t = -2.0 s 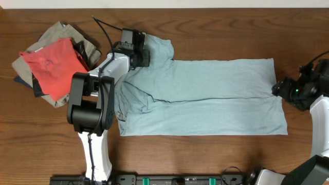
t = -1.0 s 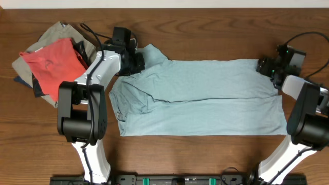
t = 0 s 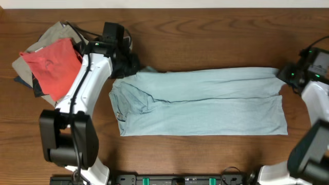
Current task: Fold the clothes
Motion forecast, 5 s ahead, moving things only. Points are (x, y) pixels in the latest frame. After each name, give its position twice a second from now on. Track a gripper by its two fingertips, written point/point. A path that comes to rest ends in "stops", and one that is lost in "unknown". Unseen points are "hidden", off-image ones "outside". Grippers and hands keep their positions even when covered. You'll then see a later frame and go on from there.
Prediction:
light blue t-shirt: (198, 102) (199, 107) (200, 111) (200, 115) stops
robot's left gripper: (135, 71)/(136, 71) (126, 96)/(127, 96) (123, 116)/(129, 114) (123, 115)/(131, 113) (127, 100)/(138, 98) (138, 89)/(151, 88) (146, 93)/(157, 93) (153, 96)/(153, 96) (149, 95)/(158, 95) (150, 100)/(155, 100) (152, 100)/(152, 100)
robot's right gripper: (286, 73)/(286, 73) (292, 95)/(292, 95) (291, 107)/(296, 110) (283, 107)/(298, 115) (274, 112)/(291, 120) (275, 113)/(284, 118) stops

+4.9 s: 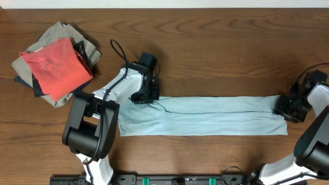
robot's left gripper: (152, 100)/(152, 100) (148, 93)/(156, 92) (149, 93)/(158, 92) (155, 95)/(157, 96) (149, 96)/(156, 97) (153, 99)/(154, 99) (150, 103)/(150, 103) (143, 105)/(144, 105) (165, 125)/(166, 125) (156, 118)/(166, 118) (130, 110)/(140, 107)

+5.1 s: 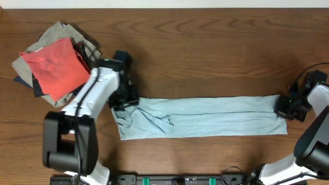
light blue t-shirt: (198, 117) (198, 117) (198, 117) (202, 117) (205, 117) (205, 117) (199, 117) (194, 117) stops
robot's left gripper: (124, 108)/(134, 105) (112, 103)/(122, 99) stops
robot's right gripper: (279, 116)/(279, 116) (283, 105)/(283, 105) (273, 116)/(287, 122) (273, 116)/(289, 123) (277, 117)/(277, 117) (288, 106)/(288, 106) (251, 106)/(251, 106) (228, 109)/(228, 109) (209, 109)/(220, 109) (211, 107)/(222, 108) (214, 106)/(214, 106)

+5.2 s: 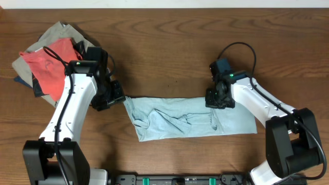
light blue t-shirt: (192, 117) (189, 115) (189, 115) (181, 115) (171, 115) (161, 115) (168, 115) (174, 116) (180, 117) stops
robot's left gripper: (111, 105)/(123, 100) (111, 105)/(123, 100) (111, 111)/(127, 105) (128, 126)/(143, 121) (140, 125)/(141, 125) (112, 104)/(113, 103) (174, 108)/(175, 108) (191, 111)/(192, 112) (175, 106)/(176, 106) (177, 107)/(178, 107) (188, 110)/(190, 111)
robot's right gripper: (212, 104)/(212, 104) (202, 100)/(205, 100) (204, 99)/(215, 99) (218, 94)/(229, 95) (223, 96)/(235, 97) (240, 96)/(253, 98) (240, 97)/(253, 99) stops

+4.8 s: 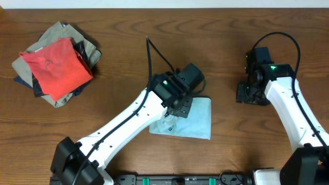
light blue t-shirt: (181, 117) (182, 116) (182, 115) (181, 115) (181, 115) (182, 115) (183, 115) (181, 114) (147, 87) (114, 68) (90, 62)
robot's left gripper: (179, 107)/(180, 107) (192, 115)/(204, 121) (132, 79)/(149, 78) (116, 81)/(131, 75) (116, 81)/(132, 75) (117, 91)/(134, 85) (142, 102)/(160, 99) (166, 112)/(169, 112) (132, 69)/(132, 69) (37, 41)/(37, 41) (13, 65)/(34, 47)
robot's right gripper: (240, 98)/(253, 100) (239, 99)/(253, 101) (206, 104)/(217, 101) (177, 115)/(188, 104) (193, 111)/(193, 111) (221, 105)/(233, 103) (232, 96)/(251, 97) (241, 96)/(261, 99) (250, 98)/(269, 102) (250, 99)/(269, 102) (246, 97)/(268, 101)

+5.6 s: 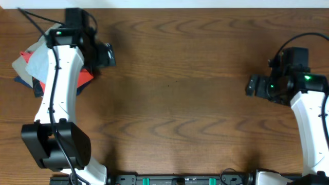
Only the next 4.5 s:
robot's left gripper: (85, 66)/(111, 61) (68, 83)/(99, 77) (61, 131)/(95, 126) (60, 135)/(94, 129) stops
robot's right gripper: (247, 88)/(273, 95) (260, 91)/(289, 99) (256, 111)/(286, 116) (254, 117)/(283, 123) (259, 118)/(290, 125) (254, 111)/(286, 113) (244, 99)/(275, 97) (238, 104)/(267, 101) stops

